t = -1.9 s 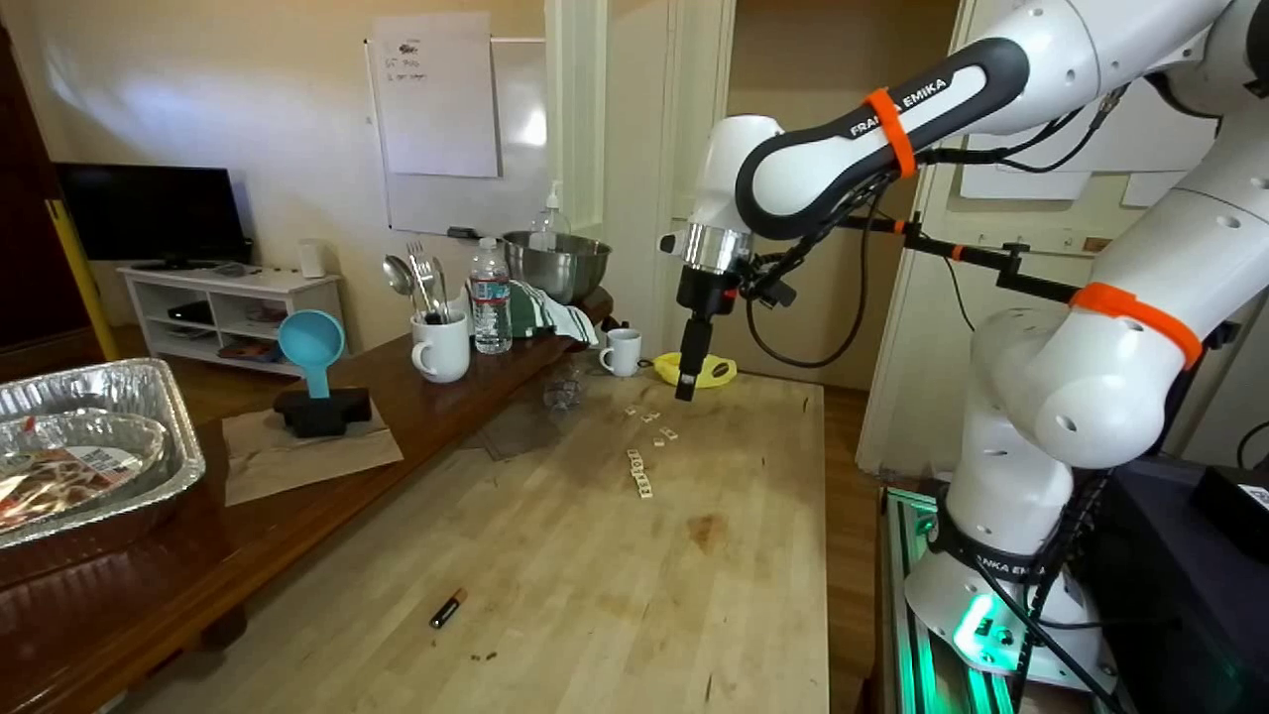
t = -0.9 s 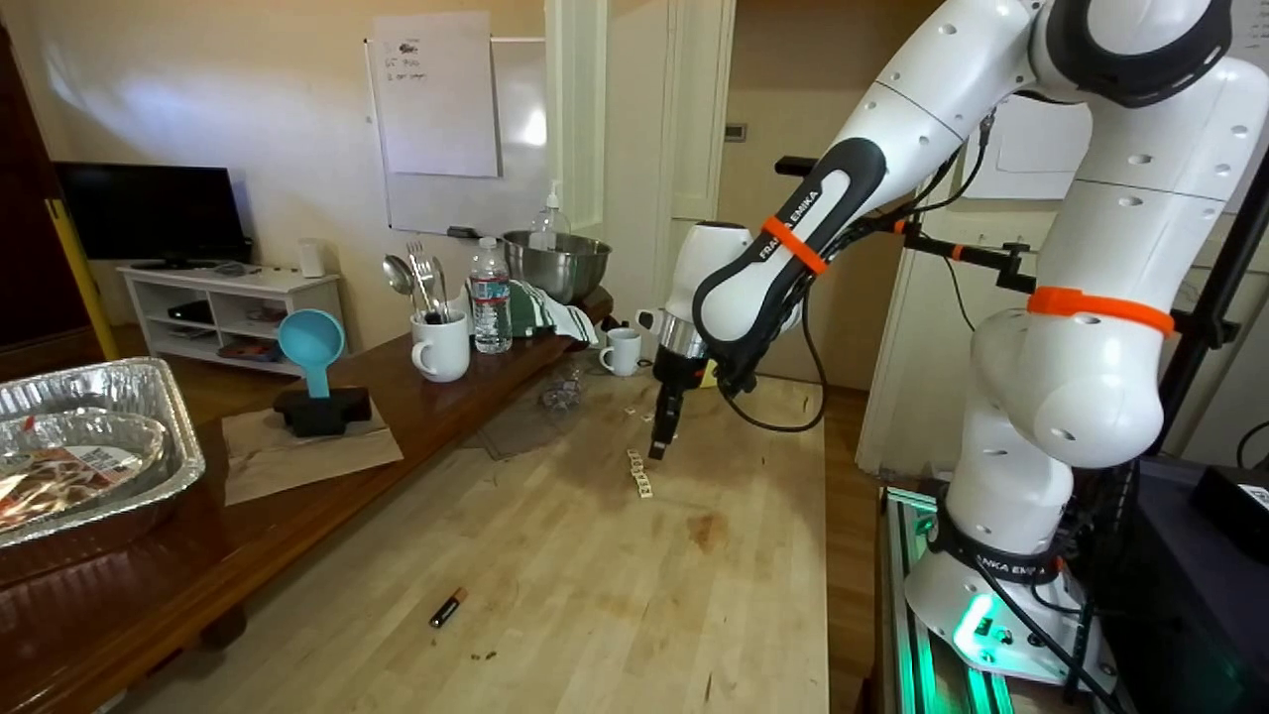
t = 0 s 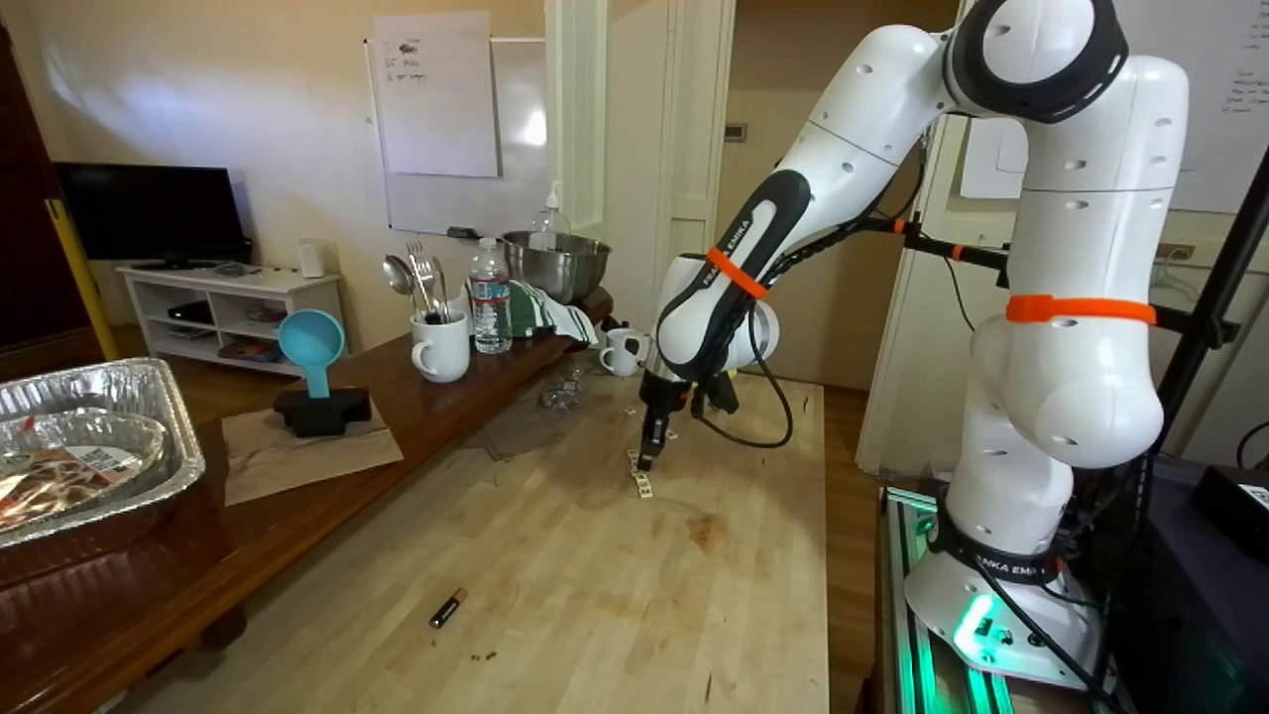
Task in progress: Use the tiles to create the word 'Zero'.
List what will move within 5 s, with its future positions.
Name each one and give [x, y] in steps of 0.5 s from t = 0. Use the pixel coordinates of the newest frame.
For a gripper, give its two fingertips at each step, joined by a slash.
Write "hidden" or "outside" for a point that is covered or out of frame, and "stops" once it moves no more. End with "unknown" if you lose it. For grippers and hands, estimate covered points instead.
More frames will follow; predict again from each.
cream letter tile: [638, 472] [638, 473] [638, 474] [639, 473] [639, 468] [634, 451] [634, 439] [635, 429] stops
cream letter tile: [637, 462] hidden hidden hidden hidden hidden hidden hidden [634, 416] stops
cream letter tile: [632, 454] [632, 454] [632, 454] hidden hidden hidden hidden hidden hidden [632, 411] [632, 411]
gripper: [643, 468]/[643, 469] [635, 474]/[635, 474] [633, 475]/[633, 475] [634, 473]/[634, 473] [631, 462]/[631, 462] [628, 447]/[628, 447] [629, 433]/[629, 434] [630, 423]/[630, 423] [624, 415]/[624, 415] [624, 404]/[624, 404] [642, 401]/[642, 402]

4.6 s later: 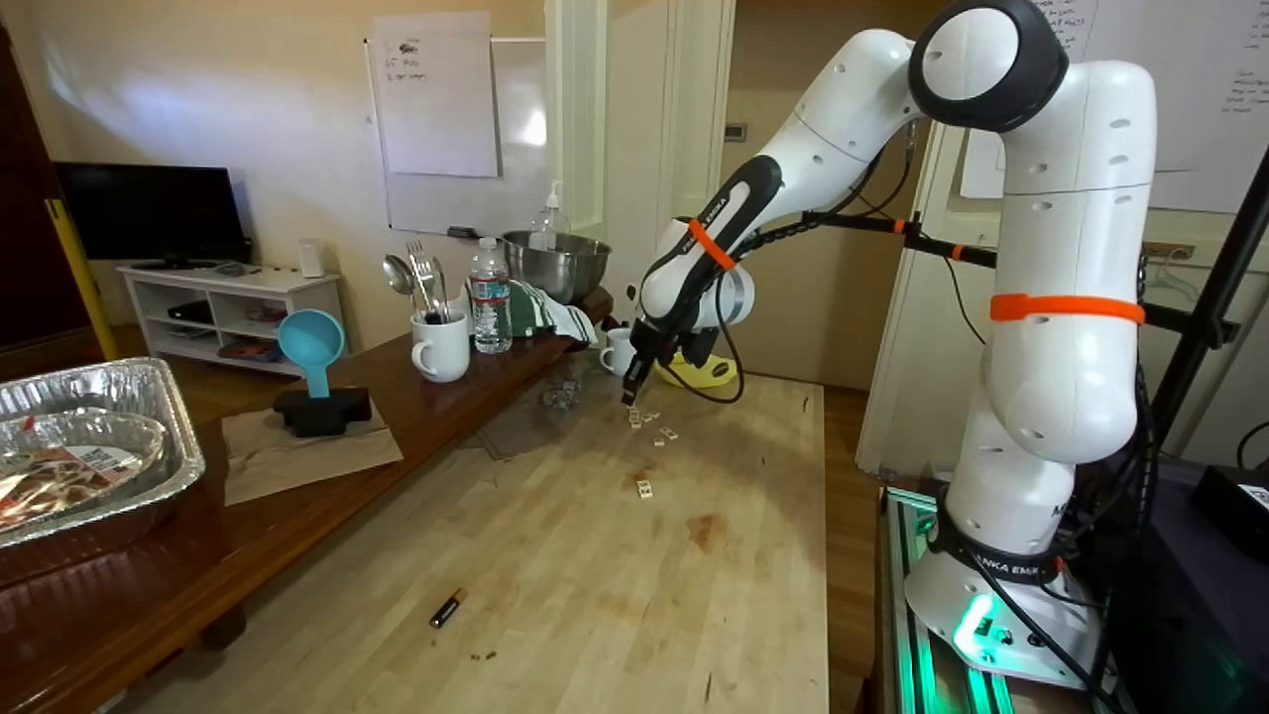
gripper: [627, 403]/[627, 403] [646, 402]/[646, 402] [660, 404]/[660, 404] [669, 404]/[669, 404] [669, 403]/[669, 404] [676, 415]/[676, 415] [680, 427]/[680, 427] [675, 436]/[675, 436] [678, 437]/[678, 437] stops

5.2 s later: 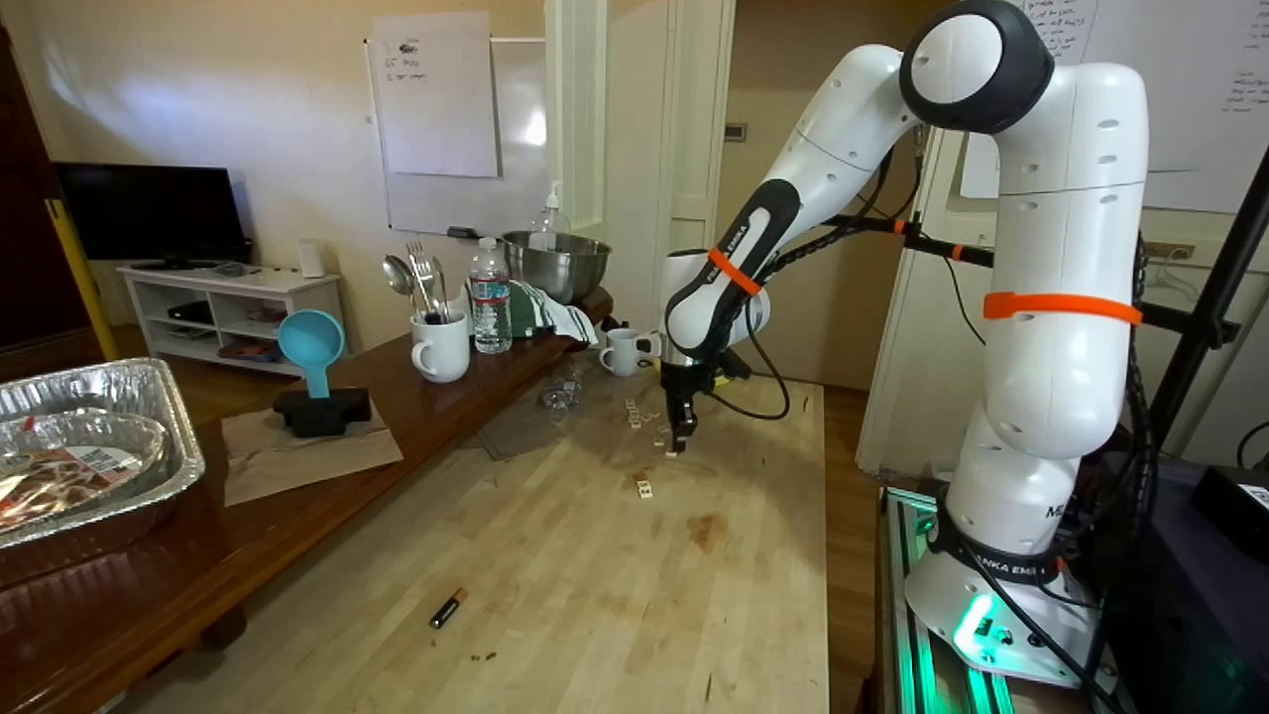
letter tile R: [672, 454] [662, 464] [654, 471] [646, 477] [643, 479] stops
gripper: [679, 449]/[679, 449] [669, 459]/[670, 459] [662, 463]/[662, 463] [653, 470]/[653, 471] [649, 475]/[649, 475] stops

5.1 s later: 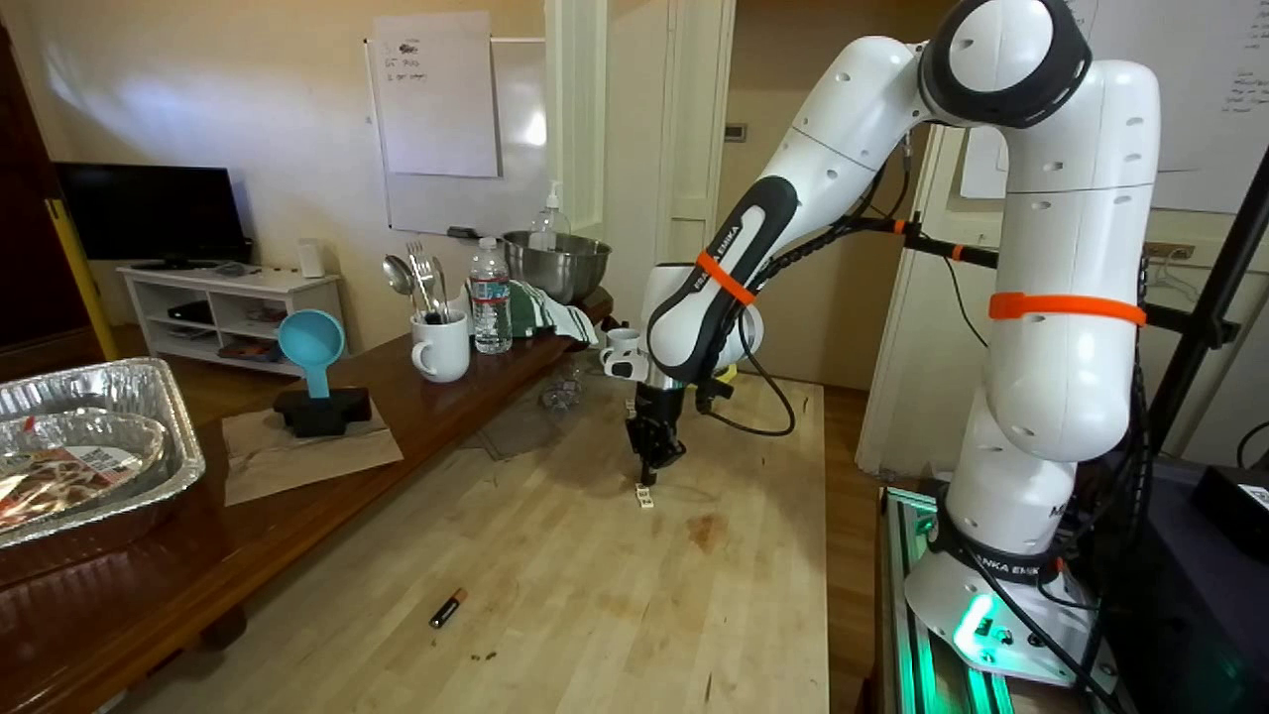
gripper: [648, 483]/[649, 483] [647, 483]/[647, 483] [646, 482]/[647, 483] [642, 474]/[642, 475] [634, 443]/[634, 444] [627, 400]/[627, 400] [623, 393]/[623, 393] [620, 398]/[620, 398] [622, 397]/[621, 397] [627, 399]/[627, 399] [629, 404]/[629, 404]

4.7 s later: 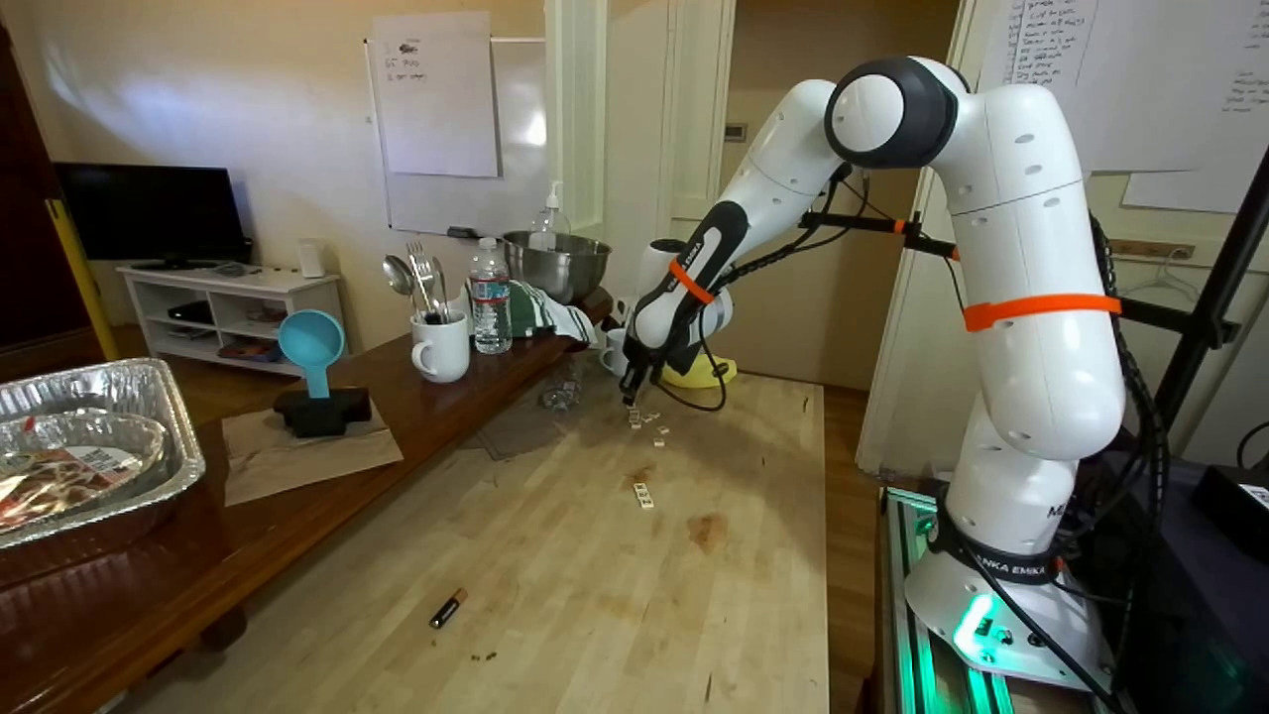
letter tile O: [631, 405] hidden hidden hidden [617, 421] [618, 426] [622, 433] [630, 447] [635, 459] [638, 465] [638, 471]
gripper: [628, 403]/[628, 403] [630, 405]/[630, 405] [634, 412]/[634, 412] [628, 413]/[628, 414] [617, 418]/[617, 418] [614, 421]/[614, 421] [620, 428]/[620, 429] [629, 441]/[629, 442] [635, 452]/[634, 453] [636, 459]/[636, 459] [636, 463]/[636, 464]

